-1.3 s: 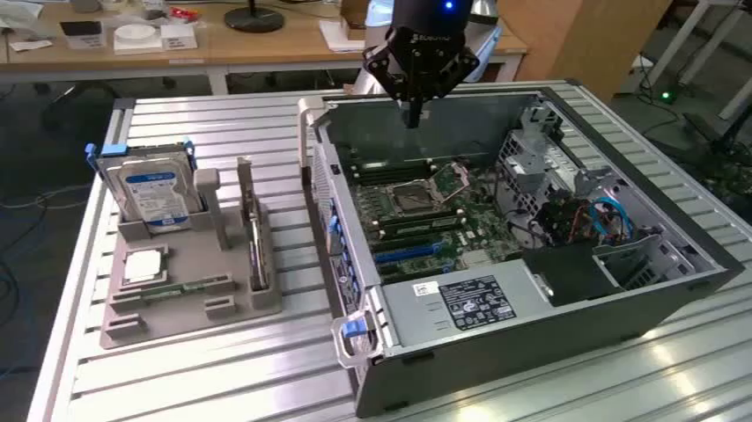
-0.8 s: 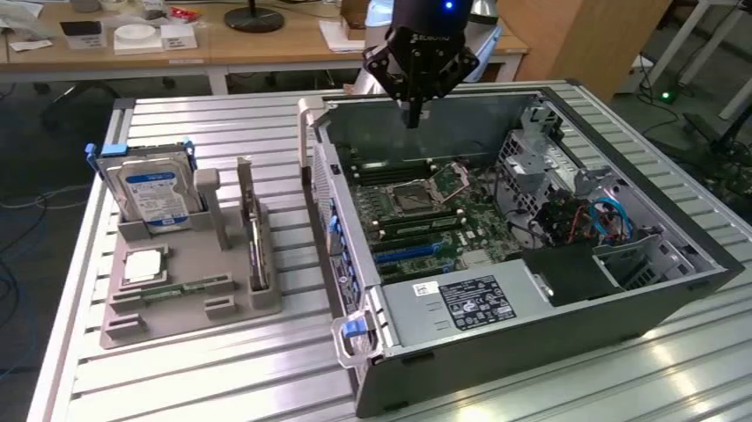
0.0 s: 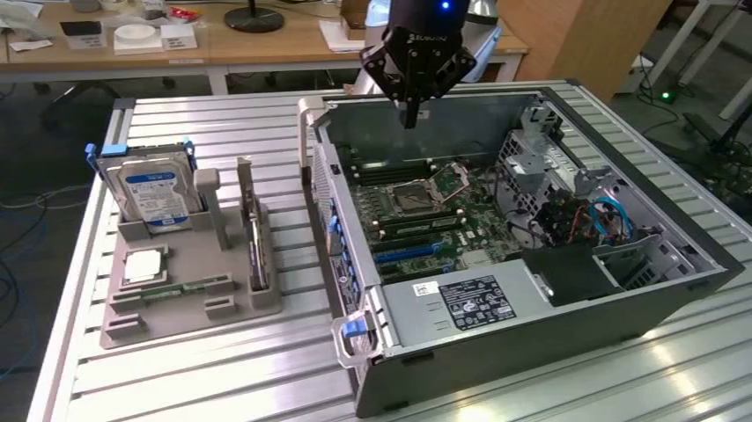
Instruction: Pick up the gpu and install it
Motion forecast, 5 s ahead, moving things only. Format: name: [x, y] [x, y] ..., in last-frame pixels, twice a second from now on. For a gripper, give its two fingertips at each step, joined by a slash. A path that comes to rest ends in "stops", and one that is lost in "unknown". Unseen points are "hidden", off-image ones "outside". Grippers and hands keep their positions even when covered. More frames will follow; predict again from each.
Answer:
gripper: [407, 124]/[406, 124] [403, 124]/[402, 124] [394, 125]/[394, 125] [385, 126]/[385, 126] [378, 127]/[378, 127] [372, 127]/[371, 127] [367, 128]/[366, 128] [361, 129]/[360, 129] [355, 129]/[355, 129] [348, 130]/[348, 130] [341, 131]/[340, 131]

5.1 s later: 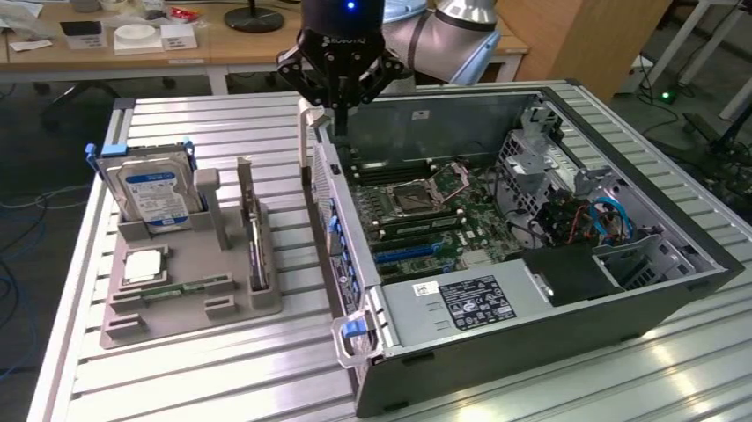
gripper: [339, 131]/[339, 131] [330, 132]/[329, 132] [321, 133]/[321, 133] [312, 134]/[312, 134] [303, 135]/[303, 135] [294, 135]/[293, 135] [285, 136]/[284, 136] [276, 137]/[275, 137] [268, 138]/[267, 138] [260, 139]/[259, 139] [251, 140]/[250, 140]

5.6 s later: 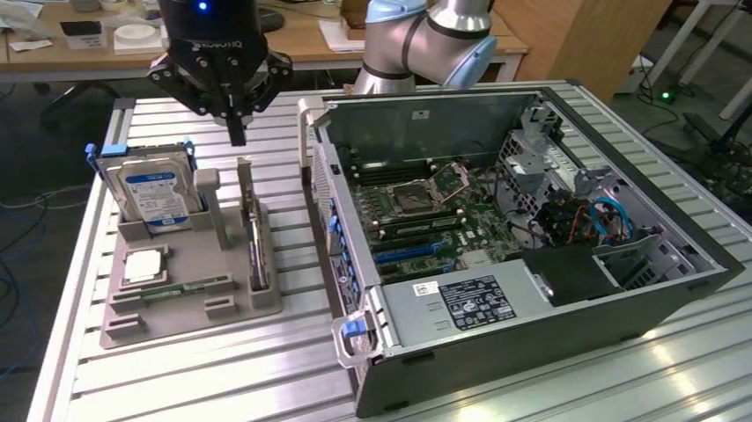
gripper: [239, 141]/[238, 141] [229, 142]/[229, 142] [228, 142]/[227, 142] [228, 142]/[227, 142] [228, 142]/[227, 142] [231, 142]/[224, 142] [241, 141]/[214, 143] [248, 140]/[206, 142] [251, 144]/[203, 148] [253, 155]/[205, 160] [256, 164]/[208, 170]

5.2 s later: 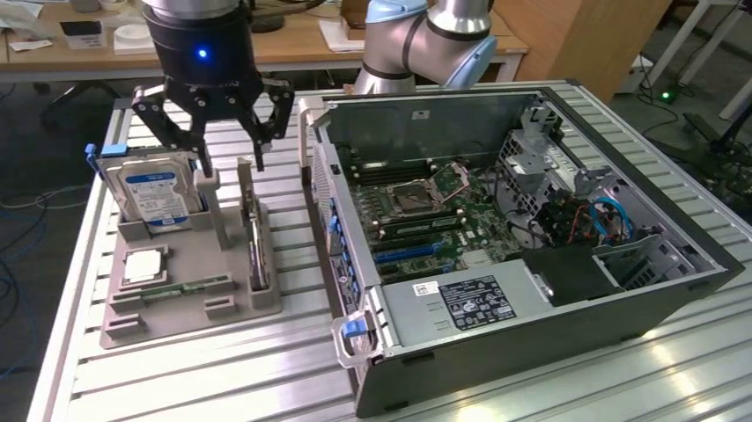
gripper: [258, 167]/[211, 172] [268, 172]/[222, 177] [271, 179]/[226, 184] [273, 186]/[228, 191] [274, 192]/[230, 197] [274, 198]/[231, 203] [274, 203]/[231, 208] [276, 207]/[228, 213] [275, 212]/[227, 217] [275, 216]/[228, 222] [276, 219]/[229, 226]

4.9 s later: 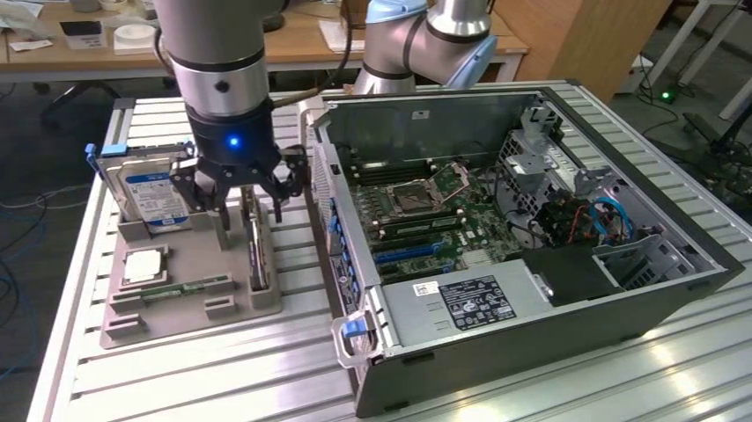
gripper: [276, 219]/[229, 225] [275, 219]/[230, 227] [273, 215]/[229, 222] [271, 221]/[227, 228] [271, 227]/[228, 234] [273, 235]/[230, 242] [274, 238]/[231, 245] [274, 242]/[232, 249] stops

